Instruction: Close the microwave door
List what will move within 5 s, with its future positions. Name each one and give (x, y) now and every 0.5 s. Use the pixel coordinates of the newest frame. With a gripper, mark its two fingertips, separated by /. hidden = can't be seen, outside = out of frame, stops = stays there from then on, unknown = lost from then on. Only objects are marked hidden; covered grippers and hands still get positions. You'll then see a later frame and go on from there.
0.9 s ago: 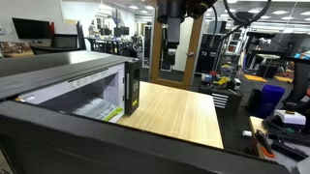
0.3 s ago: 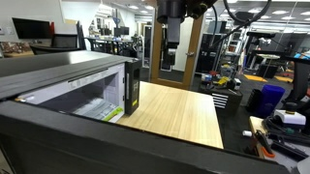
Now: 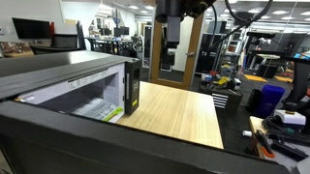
black microwave door with green handle: (112, 149) (112, 149) (112, 149) (112, 149) (112, 149) (114, 148) (117, 145) (111, 139) (94, 129) (82, 121) (73, 116)
black Robotiq gripper: (165, 64)/(171, 65) (155, 60)/(167, 60) (142, 58)/(182, 57) (141, 78)/(245, 80) (185, 126)/(236, 129) (206, 153)/(225, 156) (202, 158)/(213, 159) (186, 141)/(191, 142) (161, 107)/(164, 107) (140, 90)/(142, 91) (119, 89)/(120, 89)

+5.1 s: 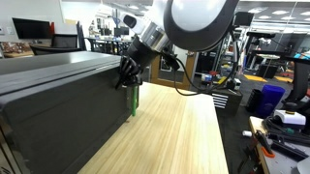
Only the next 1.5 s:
black Robotiq gripper: (116, 88)/(117, 89) (130, 83)/(131, 84) (144, 78)/(145, 79) (155, 73)/(156, 74)

